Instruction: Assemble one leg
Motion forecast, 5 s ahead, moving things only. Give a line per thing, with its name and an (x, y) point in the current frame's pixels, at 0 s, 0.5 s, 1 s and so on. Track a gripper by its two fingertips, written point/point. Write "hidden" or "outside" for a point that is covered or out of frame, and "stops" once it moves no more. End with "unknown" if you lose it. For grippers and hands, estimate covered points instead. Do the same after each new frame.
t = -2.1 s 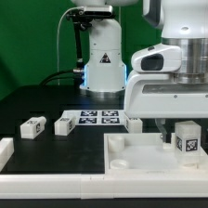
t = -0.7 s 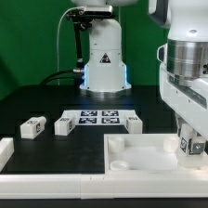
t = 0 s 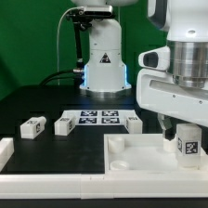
gripper: (172, 139)/(206, 151) (170, 141)/outside (177, 143)/(202, 144) (181, 141)/(199, 145) (182, 142)/(193, 150) (180, 139)/(195, 153) (171, 143)/(206, 154) (168, 142)/outside (174, 142)/(197, 143) (176, 142)/(195, 143) (186, 140)/(201, 146)

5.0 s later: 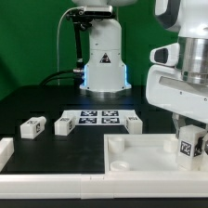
white table leg with markers: (191, 148) (190, 148) (190, 149) (190, 149) (188, 148) (186, 148) (189, 149) stops
gripper: (186, 140)/(201, 146) (188, 140)/(201, 149) (176, 139)/outside (173, 140)/outside (167, 144)/(203, 142) (175, 143)/(192, 143) (182, 142)/(200, 146) (187, 140)/(199, 147) (177, 138)/(206, 150) (170, 139)/outside (167, 141)/(205, 142)

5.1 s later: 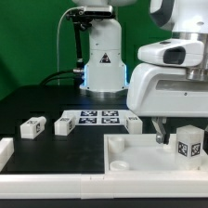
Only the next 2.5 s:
white table leg with markers: (189, 148) (184, 147) (179, 147) (174, 146) (171, 147) (170, 147)
white square tabletop: (157, 158) (151, 156) (145, 154) (139, 151) (138, 153) (138, 155)
gripper: (167, 142)/(202, 141) (175, 142)/(191, 142) (175, 141)/(194, 144) (169, 139)/(186, 145) (156, 135)/(184, 147) (153, 134)/(187, 148)

